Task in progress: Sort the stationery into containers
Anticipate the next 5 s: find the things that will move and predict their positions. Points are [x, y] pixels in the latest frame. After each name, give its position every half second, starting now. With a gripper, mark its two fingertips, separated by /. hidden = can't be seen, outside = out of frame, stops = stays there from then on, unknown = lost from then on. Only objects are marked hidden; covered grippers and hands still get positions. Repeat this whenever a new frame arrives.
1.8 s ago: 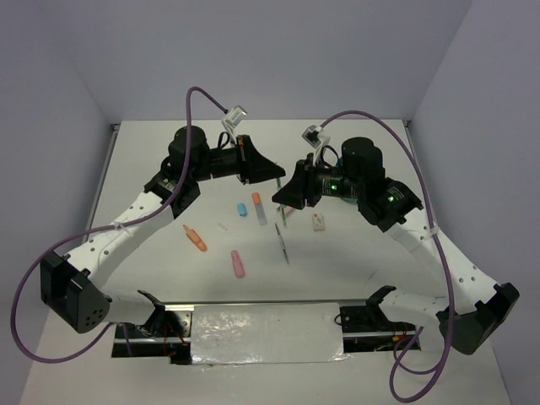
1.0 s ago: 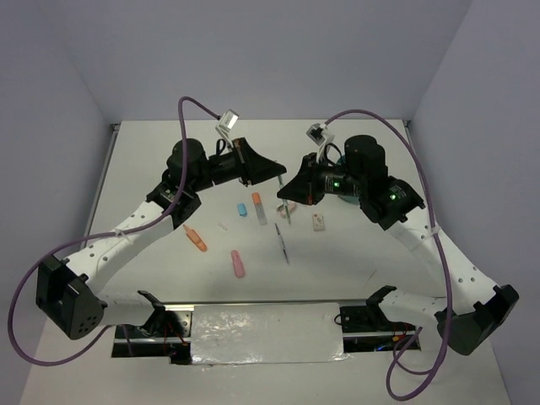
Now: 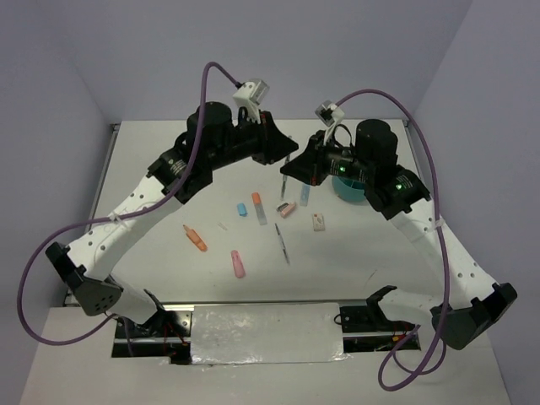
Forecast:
green pen: [286, 171] [314, 174] [338, 168] [363, 161] hidden [366, 161] stops
clear greenish pen cap: [289, 145] [318, 157] hidden hidden hidden [371, 154] stops
robot's left gripper: [297, 145]/[300, 146] [224, 139]/[253, 128] [218, 225]/[245, 222] [228, 230]/[253, 230] [229, 223]/[254, 225] [203, 223]/[230, 216] [194, 224]/[221, 214] [207, 223]/[225, 209] [216, 228]/[226, 220] [223, 226]/[225, 224] [239, 227]/[241, 227]
robot's right gripper: [279, 169]/[280, 168] [312, 174]/[313, 174] [361, 134]/[363, 135] [370, 143]/[371, 144] [357, 155]/[374, 159] [306, 162]/[328, 162] [280, 241]/[294, 238] [286, 229]/[302, 227] [301, 238]/[318, 237] [299, 240]/[316, 237] [301, 235]/[318, 232]

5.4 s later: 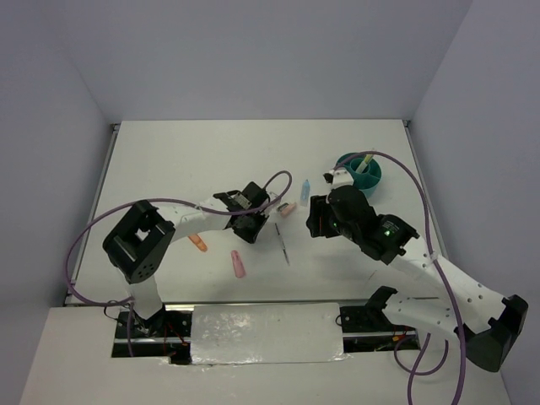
robot's left gripper: [252, 240]/[254, 241] [250, 241]/[262, 253] [243, 218]/[271, 219] [254, 256]/[278, 242] [257, 266]/[275, 246] [265, 261]/[281, 244] [261, 261]/[278, 244] [253, 252]/[270, 239] [253, 256]/[271, 244] [255, 259]/[271, 250] [260, 261]/[275, 253]
robot's right gripper: [308, 222]/[325, 219] [311, 225]/[328, 221] [318, 219]/[340, 218] [322, 216]/[344, 217] [317, 223]/[337, 223] [318, 244]/[336, 240] [319, 247]/[337, 243] [317, 246]/[336, 242] stops

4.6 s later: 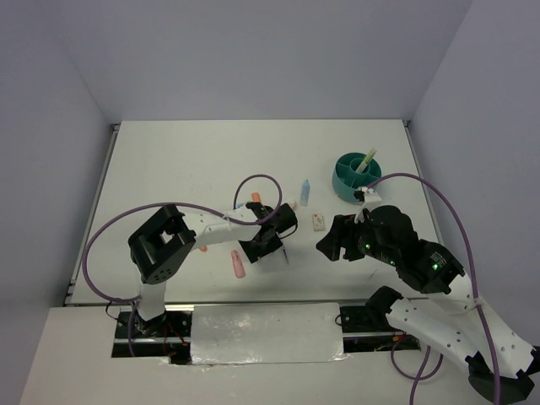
robot's left gripper: [256, 259]/[271, 250] [260, 261]/[275, 254] [259, 261]/[273, 254] [258, 260]/[272, 253] [259, 259]/[268, 254] [266, 249]/[277, 252] [258, 246]/[279, 254] [256, 234]/[284, 236] [260, 249]/[278, 232] [261, 250]/[275, 234] [263, 256]/[275, 242]

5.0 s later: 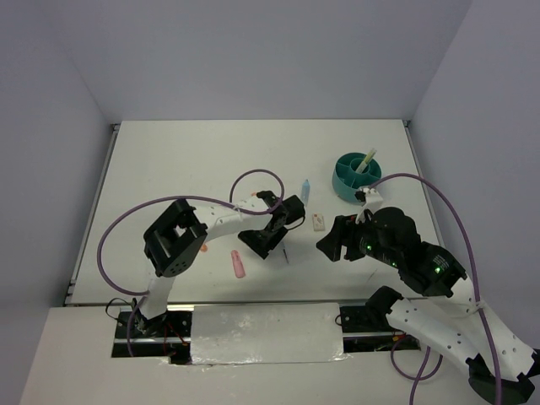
dark blue pen: [282, 243] [282, 243] [282, 243] [282, 243] [280, 243] [271, 242] [264, 235] [263, 227] [262, 218] [262, 216] [261, 210]
clear pen cap: hidden hidden hidden hidden hidden hidden [260, 171] [258, 174] [257, 179] [257, 182] [254, 179]
robot's left gripper: [263, 256]/[275, 242] [265, 256]/[272, 248] [261, 254]/[261, 254] [225, 210]/[225, 210] [224, 190]/[224, 190] [234, 187]/[234, 187] [260, 175]/[260, 175] [259, 176]/[259, 176] [258, 180]/[258, 180] [258, 183]/[258, 183] [258, 184]/[258, 184]
robot's right gripper: [317, 243]/[335, 239] [317, 245]/[335, 240] [311, 246]/[329, 242] [291, 246]/[304, 242] [274, 244]/[285, 241] [277, 248]/[278, 247] [260, 228]/[260, 228] [261, 222]/[262, 222] [261, 215]/[262, 215] [262, 213]/[262, 213] [261, 207]/[261, 207]

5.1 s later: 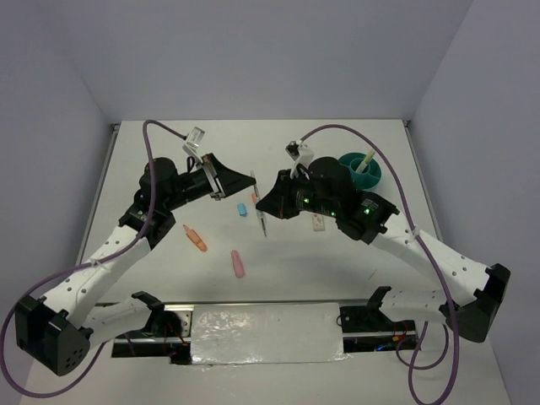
dark blue pen: [261, 209] [254, 199] [253, 192] [250, 186] [262, 174] [318, 158] [366, 156] [364, 160] hidden hidden [362, 160]
clear pen cap: [253, 178] [247, 173] [245, 168] [244, 164] [265, 151] [281, 141] hidden hidden hidden hidden [364, 152]
robot's left gripper: [255, 181]/[255, 181] [249, 176]/[249, 176] [249, 172]/[249, 172] [245, 168]/[245, 168] [247, 162]/[263, 164] [200, 149]/[229, 139] [201, 206]/[228, 204] [204, 208]/[231, 207] [204, 209]/[233, 207] [196, 216]/[224, 207] [199, 214]/[228, 206]
robot's right gripper: [259, 203]/[259, 203] [253, 194]/[253, 193] [253, 186]/[253, 186] [248, 183]/[249, 183] [249, 178]/[249, 178] [332, 142]/[333, 142] [378, 139]/[378, 139] [367, 153]/[368, 153] [357, 145]/[376, 150] [297, 182]/[316, 183] [291, 188]/[306, 189]

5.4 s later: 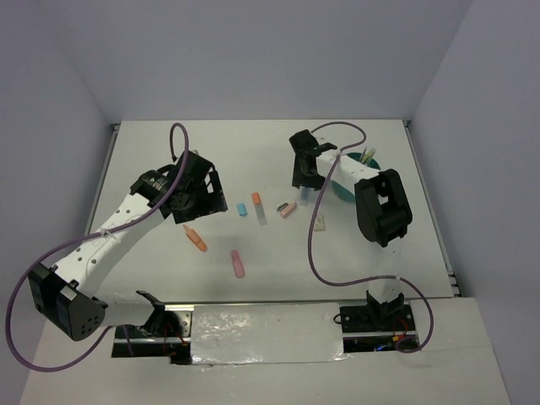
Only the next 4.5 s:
blue highlighter: [305, 192] [305, 192] [323, 159] [331, 193] [325, 203] [299, 229] [284, 217] [275, 206] [273, 202] [271, 204]
blue highlighter cap: [241, 209] [241, 209] [241, 209] [241, 209] [242, 209] [245, 202] [257, 178] [263, 168] stops
robot's left gripper: [194, 217]/[223, 209] [195, 218]/[225, 211] [221, 206]/[241, 197] [226, 210]/[242, 204] [234, 212]/[243, 208] [244, 199]/[250, 196] [266, 159]/[268, 159] [263, 163]/[264, 164] stops
robot's right gripper: [300, 188]/[315, 189] [302, 195]/[308, 196] [318, 156]/[325, 157] [329, 199]/[336, 199] [324, 206]/[331, 205] [294, 235]/[299, 233] [275, 222]/[274, 220] [274, 210]/[273, 208] [270, 206]/[270, 204] [269, 208]/[269, 206]

